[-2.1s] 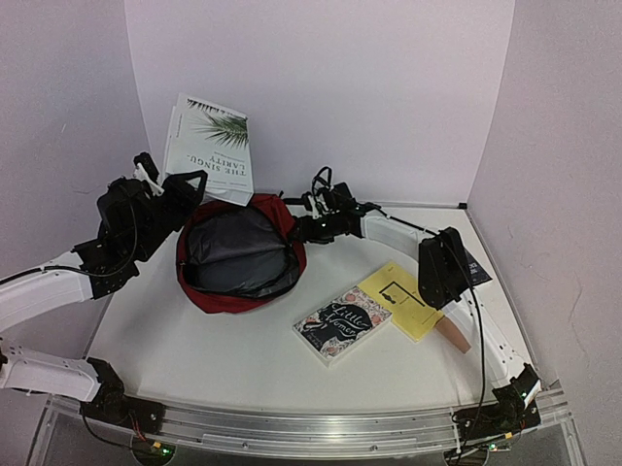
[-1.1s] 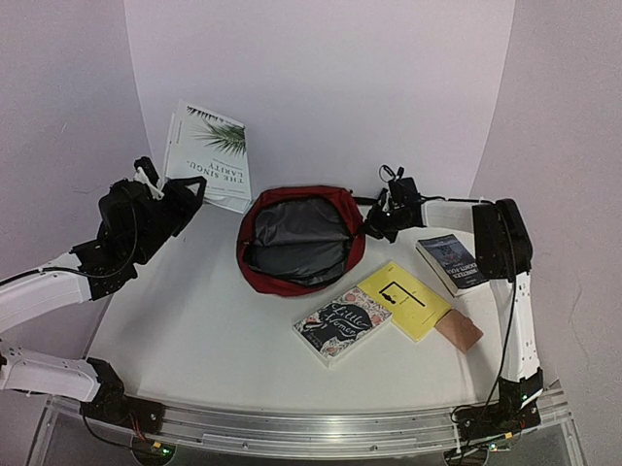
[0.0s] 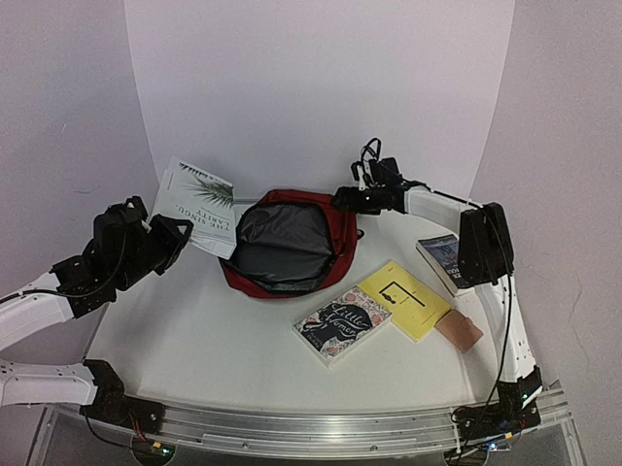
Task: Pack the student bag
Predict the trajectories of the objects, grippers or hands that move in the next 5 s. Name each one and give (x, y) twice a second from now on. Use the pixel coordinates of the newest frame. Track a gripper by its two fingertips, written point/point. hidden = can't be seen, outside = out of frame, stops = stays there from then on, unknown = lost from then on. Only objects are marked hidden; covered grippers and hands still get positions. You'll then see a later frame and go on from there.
red backpack: (291, 244) (301, 241) (336, 231) (338, 230) (338, 230) (339, 230) (343, 228) (345, 217) (343, 218) (336, 220) (294, 227)
white Singularity book: (195, 208) (197, 209) (215, 223) (255, 233) (259, 231) (265, 233) (288, 244) (314, 249) (320, 235) (318, 222) (274, 225)
left gripper: (192, 223)/(189, 231) (194, 223)/(190, 231) (209, 234)/(205, 242) (241, 244)/(237, 251) (244, 241)/(241, 249) (250, 242)/(246, 250) (270, 254)/(266, 263) (293, 260)/(288, 271) (301, 244)/(301, 260) (301, 229)/(305, 248) (262, 232)/(259, 242)
right gripper: (331, 200)/(333, 205) (354, 215)/(356, 220) (385, 216)/(388, 220) (376, 184)/(399, 199) (367, 190)/(392, 202) (352, 212)/(373, 218) (363, 194)/(368, 198) (352, 171)/(355, 175) (343, 173)/(346, 177) (330, 176)/(333, 180) (291, 175)/(294, 179)

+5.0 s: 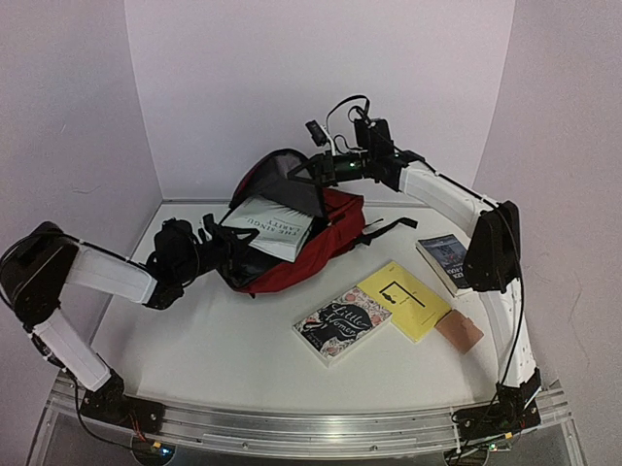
red backpack: (292, 227) (291, 237) (294, 245) (295, 247) (298, 247) (296, 247) (295, 248) (304, 246) (315, 243) (292, 244) (249, 247)
white Singularity book: (271, 225) (276, 244) (276, 252) (281, 254) (283, 253) (286, 256) (284, 258) (292, 251) (303, 241) (279, 234) (236, 233)
left gripper: (259, 232)/(256, 242) (267, 248)/(263, 257) (270, 253)/(266, 263) (271, 252)/(267, 262) (265, 246)/(262, 257) (269, 249)/(265, 262) (274, 259)/(269, 271) (283, 252)/(278, 265) (294, 241)/(287, 254) (266, 233)/(260, 247) (221, 234)/(217, 245)
right gripper: (289, 175)/(292, 179) (287, 197)/(290, 201) (293, 215)/(295, 218) (271, 219)/(275, 222) (281, 225)/(285, 229) (280, 210)/(284, 214) (279, 206)/(282, 210) (280, 208)/(283, 212) (282, 211)/(285, 215) (274, 205)/(277, 209) (262, 200)/(265, 204)

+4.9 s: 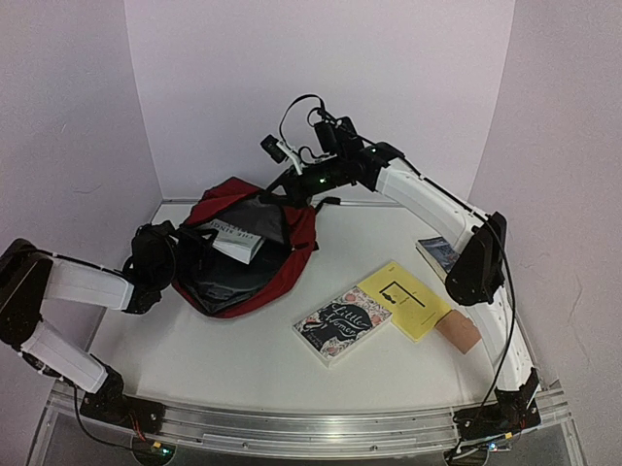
red backpack: (247, 247) (261, 248) (281, 241) (297, 241) (295, 247) (298, 242) (302, 245) (306, 245) (308, 245) (309, 242) (304, 241)
white Singularity book: (233, 231) (257, 247) (277, 242) (288, 235) (273, 238) (272, 237) (275, 243) (281, 243) (289, 243) (291, 238) (286, 235)
left gripper: (218, 232)/(214, 244) (240, 244)/(236, 256) (260, 239)/(255, 253) (273, 232)/(268, 247) (254, 215)/(244, 248) (247, 220)/(236, 245) (251, 243)/(244, 257) (260, 247)/(254, 258) (271, 246)/(265, 256) (279, 236)/(270, 248) (285, 227)/(271, 240)
right gripper: (260, 196)/(263, 200) (269, 225)/(272, 229) (269, 217)/(272, 221) (269, 217)/(272, 221) (289, 198)/(292, 202) (324, 188)/(328, 192) (330, 205)/(334, 209) (335, 209)/(339, 213) (339, 210)/(343, 213) (339, 209)/(343, 213) (332, 212)/(336, 216)

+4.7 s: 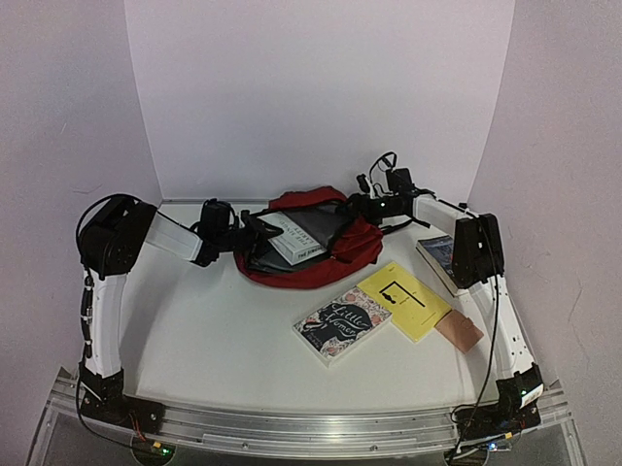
red backpack: (309, 240) (300, 242) (283, 245) stops
white Singularity book: (291, 235) (282, 235) (272, 232) (268, 238) (265, 244) (263, 247) stops
dark Nineteen Eighty-Four book: (454, 264) (454, 264) (454, 264) (454, 264) (454, 264) (454, 264) (454, 264) (454, 264) (452, 260) (446, 250) (436, 229)
left gripper: (283, 231)/(271, 244) (286, 223)/(271, 237) (283, 217)/(268, 234) (271, 216)/(254, 236) (259, 216)/(240, 238) (266, 225)/(237, 247) (291, 243)/(243, 262) (290, 242)/(243, 260) (288, 239)/(242, 259) stops
right gripper: (338, 209)/(342, 213) (327, 214)/(331, 218) (311, 222)/(316, 226) (318, 216)/(328, 221) (327, 209)/(342, 215) (368, 217)/(384, 223) (431, 240)/(447, 242) (435, 270)/(441, 272) (443, 256)/(447, 257) (447, 233)/(451, 235) (444, 197)/(449, 199)

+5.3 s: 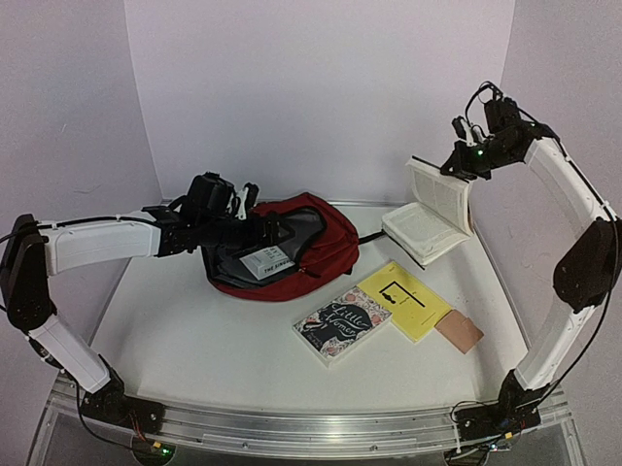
dark Nineteen Eighty-Four book: (431, 213) (398, 244) (363, 284) (353, 317) (354, 317) (355, 317) (354, 317) (353, 318) (352, 302) (345, 240) (342, 182)
left gripper: (294, 233)/(246, 253) (288, 231)/(243, 252) (284, 231)/(241, 254) (297, 254)/(255, 275) (314, 274)/(275, 294) (326, 282)/(291, 301) (331, 284)/(298, 303) (333, 283)/(301, 302) (334, 264)/(297, 282) (322, 218)/(294, 242) (314, 207)/(321, 227)
right gripper: (440, 171)/(445, 175) (399, 200)/(404, 204) (359, 237)/(369, 240) (360, 261)/(385, 262) (378, 287)/(397, 290) (379, 308)/(394, 316) (377, 312)/(388, 322) (374, 314)/(385, 323) (371, 296)/(381, 305) (364, 237)/(373, 246) (359, 184)/(367, 196)

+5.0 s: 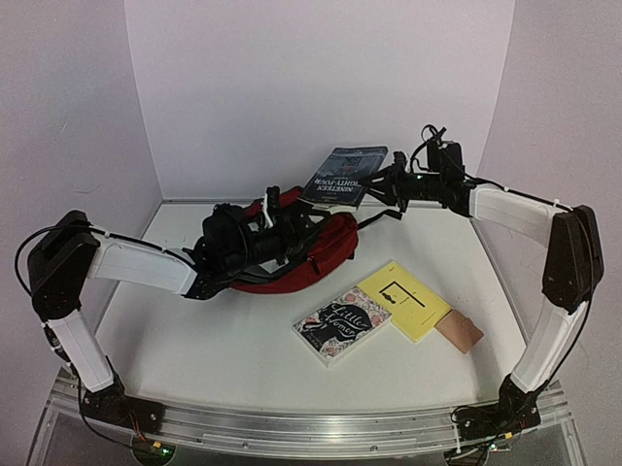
dark Nineteen Eighty-Four book: (342, 179) (323, 185) (318, 197) (303, 202) (275, 211) (247, 232) (233, 245) (238, 250) (243, 254) (257, 245) (268, 237)
left gripper: (314, 206)/(323, 226) (316, 205)/(318, 228) (302, 217)/(298, 235) (283, 221)/(278, 241) (257, 210)/(250, 235) (230, 229)/(223, 248) (216, 241)/(208, 258) (217, 247)/(209, 263) (219, 252)/(210, 267) (235, 240)/(226, 256) (247, 230)/(237, 246)
right gripper: (359, 181)/(366, 192) (339, 188)/(347, 200) (334, 201)/(342, 213) (320, 209)/(328, 222) (300, 215)/(310, 229) (298, 210)/(314, 222) (299, 210)/(317, 219) (304, 216)/(320, 223) (293, 207)/(298, 211) (288, 201)/(292, 205) (286, 200)/(290, 204)

